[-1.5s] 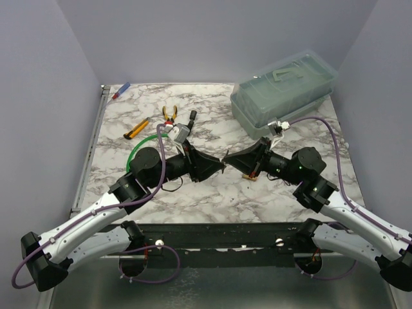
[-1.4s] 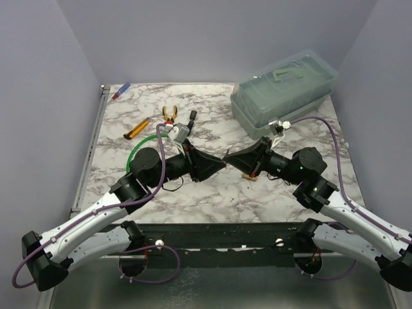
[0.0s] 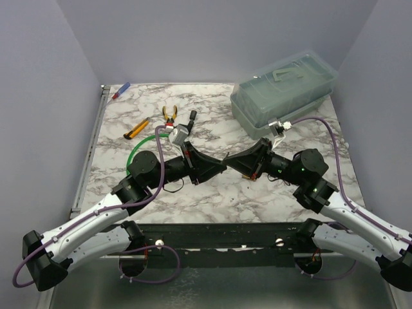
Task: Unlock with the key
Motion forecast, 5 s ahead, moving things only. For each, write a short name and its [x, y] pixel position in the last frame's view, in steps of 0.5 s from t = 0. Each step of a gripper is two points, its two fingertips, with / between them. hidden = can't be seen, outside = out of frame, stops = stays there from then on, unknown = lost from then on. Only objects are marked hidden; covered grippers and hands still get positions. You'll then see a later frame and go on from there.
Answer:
small silver keys on a ring: [225, 160] [225, 161] [225, 161] [225, 162] [224, 161] [223, 161] [221, 162] [211, 166] [202, 168] stops
robot's left gripper: [224, 163]/[226, 165] [224, 163]/[225, 165] [218, 162]/[221, 169] [220, 162]/[222, 166] [222, 162]/[223, 164] [223, 162]/[223, 162] [220, 164]/[220, 164] [211, 168]/[211, 168] [201, 170]/[201, 170] stops
robot's right gripper: [224, 158]/[224, 158] [224, 158]/[224, 158] [225, 158]/[225, 158] [224, 159]/[224, 159] [223, 159]/[223, 159] [223, 159]/[223, 158] [227, 156]/[231, 151] [244, 144]/[260, 154] [241, 153]/[261, 163] [242, 163]/[262, 171] [243, 169]/[262, 176]

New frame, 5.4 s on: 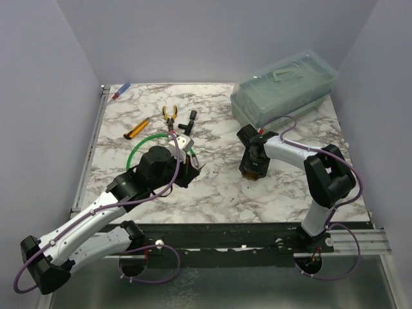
brass padlock: [251, 170] [250, 167] [240, 150] [237, 148] [241, 149] [245, 154] [243, 161] stops
small silver keys on a ring: [200, 169] [199, 169] [202, 170] [204, 170] hidden hidden [218, 164] [223, 167] [224, 166] [223, 164] [222, 163]
robot's left gripper: [199, 172]/[199, 172] [199, 172]/[199, 172] [201, 173]/[201, 173] [203, 173]/[203, 173] [201, 165]/[201, 165] [210, 156]/[210, 156] [218, 163]/[218, 163] [221, 169]/[221, 169] [223, 165]/[223, 165] stops
robot's right gripper: [246, 173]/[257, 177] [242, 170]/[254, 175] [233, 149]/[243, 157] [229, 146]/[237, 156] [234, 147]/[243, 158] [238, 156]/[248, 167] [236, 161]/[245, 172] [235, 161]/[245, 172] [234, 162]/[243, 173] [234, 162]/[242, 173] [233, 158]/[240, 170]

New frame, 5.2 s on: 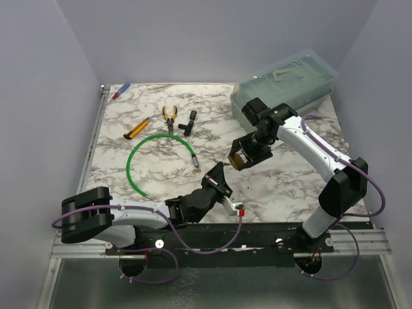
brass padlock: [240, 159] [240, 160] [240, 159] [240, 158] [240, 156] [238, 153] [237, 151] [235, 152] [233, 153] [232, 153] [229, 153]
robot's right gripper: [232, 158]/[240, 170] [232, 158]/[240, 170] [232, 158]/[240, 170] [232, 157]/[240, 169] [232, 154]/[239, 166] [232, 154]/[239, 166] [229, 150]/[236, 162] [226, 151]/[235, 162] [225, 153]/[235, 163] [223, 153]/[234, 164] [221, 154]/[231, 164]

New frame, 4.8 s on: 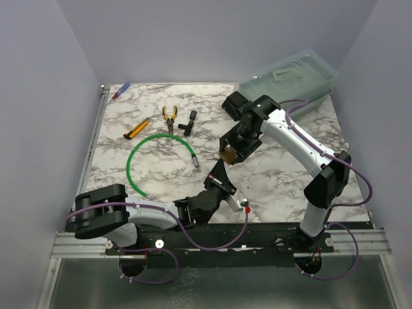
brass padlock: [230, 153] [227, 155] [230, 153] [239, 159] [242, 158] [237, 154] [233, 151] [232, 149] [227, 149] [223, 145] [222, 141]
small silver keys on a ring: [220, 160] [218, 162] [220, 161] [230, 169] [235, 169] [233, 165] [229, 164] [227, 164] [223, 164] [219, 161] [219, 157]
robot's left gripper: [222, 161]/[222, 161] [222, 159]/[220, 163] [223, 167]/[220, 177] [216, 169]/[224, 194] [203, 170]/[222, 182] [216, 172]/[230, 170] [219, 160]/[230, 156] [223, 155]/[229, 152] [226, 154]/[226, 154] [220, 149]/[220, 148] [220, 146]/[221, 145]
robot's right gripper: [222, 154]/[232, 164] [218, 156]/[228, 167] [223, 152]/[232, 163] [231, 158]/[241, 167] [234, 160]/[246, 167] [230, 155]/[241, 161] [224, 152]/[235, 159] [222, 151]/[233, 158] [220, 147]/[236, 158] [229, 149]/[241, 157] [231, 143]/[234, 146]

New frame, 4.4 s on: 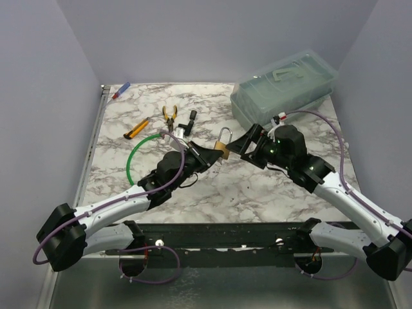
brass padlock: [223, 145] [223, 142] [222, 139] [222, 135] [219, 138] [217, 143] [214, 146] [211, 149] [209, 149] [208, 152] [203, 151]
small silver keys on a ring: [219, 162] [219, 158] [218, 155] [218, 152] [217, 157] [217, 163] [216, 166] [215, 169] [213, 170] [212, 172] [209, 172]
robot's left gripper: [220, 151]/[221, 151] [220, 146]/[220, 146] [219, 145]/[219, 145] [219, 144]/[219, 144] [219, 144]/[219, 141] [208, 152]/[210, 147] [205, 152]/[207, 149] [209, 152]/[210, 150] [210, 152]/[211, 151] [210, 154]/[210, 153] [204, 153]/[205, 152]
robot's right gripper: [227, 146]/[241, 156] [231, 147]/[234, 149] [229, 142]/[232, 144] [224, 144]/[225, 145] [224, 144]/[224, 145] [224, 149]/[224, 150] [221, 153]/[222, 153] [218, 154]/[218, 155] [216, 155]/[216, 156] [215, 151]/[217, 154] [228, 145]/[240, 151]

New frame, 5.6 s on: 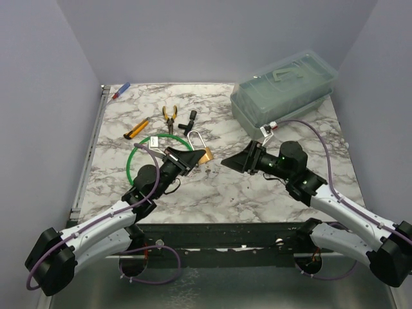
brass padlock: [202, 149] [202, 148] [203, 147] [203, 146] [203, 145] [201, 144] [200, 144] [199, 144] [199, 142] [201, 140] [203, 139]
small silver keys on a ring: [208, 169] [209, 166] [211, 164] [211, 163] [210, 162] [209, 162] [209, 162] [208, 162] [206, 160] [208, 160] [210, 160]
robot's left gripper: [203, 150]/[203, 150] [203, 148]/[204, 147] [205, 148]/[205, 147] [205, 147]/[206, 146] [205, 145]/[205, 144] [204, 144]/[204, 144] [203, 146]/[204, 145] [203, 145]/[203, 144] [201, 144]/[201, 143] [202, 143]/[202, 142] [205, 141]/[205, 142]
robot's right gripper: [222, 161]/[228, 162] [216, 160]/[218, 160] [213, 161]/[214, 161] [209, 161]/[210, 161] [209, 160]/[209, 160] [209, 157]/[209, 157] stops

